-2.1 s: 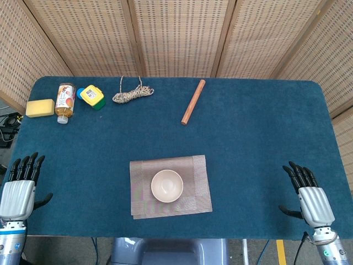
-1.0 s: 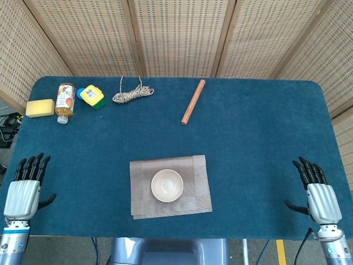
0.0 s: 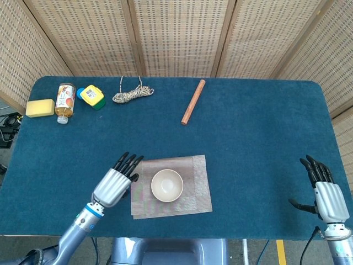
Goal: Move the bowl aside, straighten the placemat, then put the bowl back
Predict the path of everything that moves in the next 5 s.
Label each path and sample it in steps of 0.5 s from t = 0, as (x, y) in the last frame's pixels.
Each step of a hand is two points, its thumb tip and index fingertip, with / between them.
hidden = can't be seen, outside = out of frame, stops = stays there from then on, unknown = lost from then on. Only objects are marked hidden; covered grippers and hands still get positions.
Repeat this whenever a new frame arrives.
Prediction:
cream bowl: (167, 185) (167, 185) (167, 185) (167, 181) (138, 167) (92, 167) (79, 176) (78, 181) stops
left robot hand: (129, 191)/(138, 176) (150, 195)/(160, 183) (159, 197)/(168, 186) (158, 193)/(166, 182) (130, 181)/(137, 169) (84, 183)/(90, 171) (72, 193)/(76, 180) (67, 197)/(71, 181) (63, 192)/(69, 160) (94, 196)/(102, 173) (126, 208)/(138, 189)
right robot hand: (289, 199)/(300, 159) (292, 198)/(304, 157) (291, 199)/(303, 158) (290, 199)/(302, 158) (290, 199)/(301, 159) (286, 202)/(296, 162) (285, 203)/(294, 162) (284, 204)/(293, 163) (284, 204)/(293, 163) (286, 203)/(295, 163) (287, 202)/(298, 161)

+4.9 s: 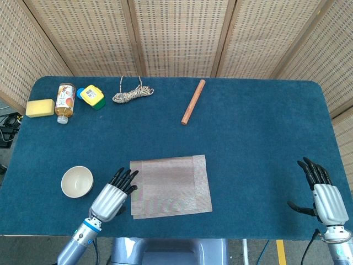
left robot hand: (125, 208)/(137, 188) (132, 210)/(143, 196) (133, 210)/(143, 196) (137, 210)/(146, 196) (138, 210)/(148, 198) (140, 210)/(148, 197) (141, 209)/(150, 197) (140, 205)/(147, 192) (140, 203)/(146, 191) (138, 201)/(142, 192) (137, 200)/(140, 193)

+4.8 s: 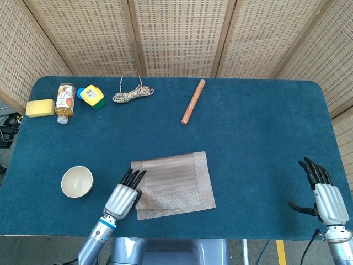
taupe woven placemat: (173, 185) (172, 185) (172, 184) (167, 167) (161, 151) (160, 149) stops
left robot hand: (137, 201)/(141, 193) (136, 199)/(139, 192) (131, 179)/(134, 169) (126, 144)/(127, 135) (118, 128)/(115, 103) (106, 135)/(105, 98) (88, 162)/(87, 125) (70, 184)/(66, 147) (65, 188)/(58, 150) stops
right robot hand: (288, 202)/(299, 161) (287, 203)/(298, 161) (289, 201)/(300, 160) (291, 199)/(302, 158) (292, 198)/(304, 157) (290, 198)/(301, 158) (284, 200)/(293, 160) (256, 208)/(258, 168) (215, 211)/(213, 172) (196, 206)/(196, 169) (192, 204)/(194, 168)

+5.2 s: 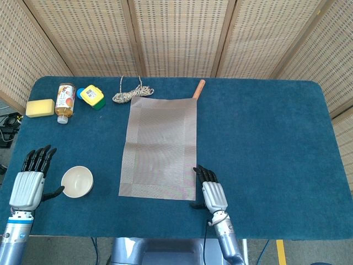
taupe woven placemat: (160, 149) (160, 149) (160, 148) (159, 146) (159, 146) (159, 146) (159, 146) (160, 147) (168, 154) (188, 164) (208, 166)
wooden stick: (193, 102) (193, 102) (193, 102) (193, 102) (193, 102) (193, 102) (193, 102) (193, 102) (196, 103) (201, 105) (204, 106)
left robot hand: (63, 187)/(56, 149) (63, 187)/(56, 149) (64, 187)/(57, 149) (65, 188)/(58, 149) (65, 188)/(58, 149) (66, 188)/(58, 149) (66, 188)/(59, 149) (66, 188)/(58, 149) (67, 188)/(59, 150) (68, 189)/(61, 151) (69, 190)/(63, 151)
right robot hand: (190, 204)/(194, 168) (188, 203)/(192, 167) (186, 198)/(192, 163) (185, 189)/(191, 165) (186, 189)/(189, 182) (188, 187)/(189, 182) (190, 188)/(190, 183) (192, 189)/(191, 184) (204, 197)/(203, 189) (234, 198)/(233, 189) (266, 181)/(265, 172)

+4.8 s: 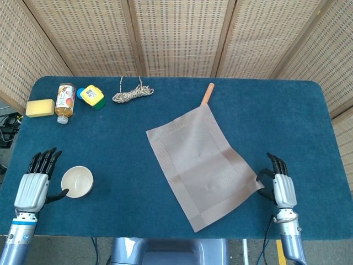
taupe woven placemat: (201, 167) (217, 164) (217, 164) (216, 165) (216, 165) (216, 165) (216, 165) (217, 165) (216, 165) (210, 164) (200, 166)
left robot hand: (68, 190)/(61, 151) (71, 190)/(66, 152) (81, 180)/(82, 145) (98, 166)/(103, 138) (122, 152)/(129, 131) (139, 147)/(148, 129) (152, 147)/(162, 132) (160, 150)/(169, 137) (160, 151)/(169, 139) (153, 153)/(161, 142) (141, 162)/(149, 152)
right robot hand: (258, 189)/(257, 180) (279, 168)/(278, 160) (284, 172)/(298, 146) (289, 174)/(313, 138) (293, 173)/(320, 137) (297, 171)/(327, 135) (300, 170)/(331, 135) (301, 169)/(333, 134) (300, 170)/(331, 135) (297, 172)/(327, 136) (292, 177)/(320, 139)

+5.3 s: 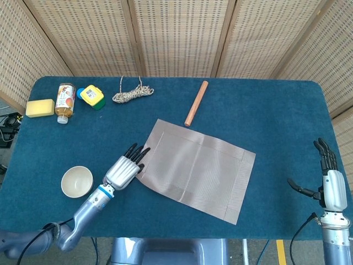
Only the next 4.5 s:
taupe woven placemat: (195, 171) (184, 181) (184, 185) stops
left robot hand: (135, 176)/(143, 166) (126, 199)/(135, 190) (132, 214)/(142, 206) (119, 216)/(139, 195) (92, 212)/(106, 183) (66, 208)/(74, 182) (62, 206)/(66, 190) (69, 200)/(70, 190) (73, 198)/(72, 191) (75, 197)/(75, 191)
right robot hand: (288, 180)/(314, 142) (286, 184)/(312, 145) (285, 186)/(311, 146) (284, 186)/(310, 147) (282, 187)/(307, 148) stops

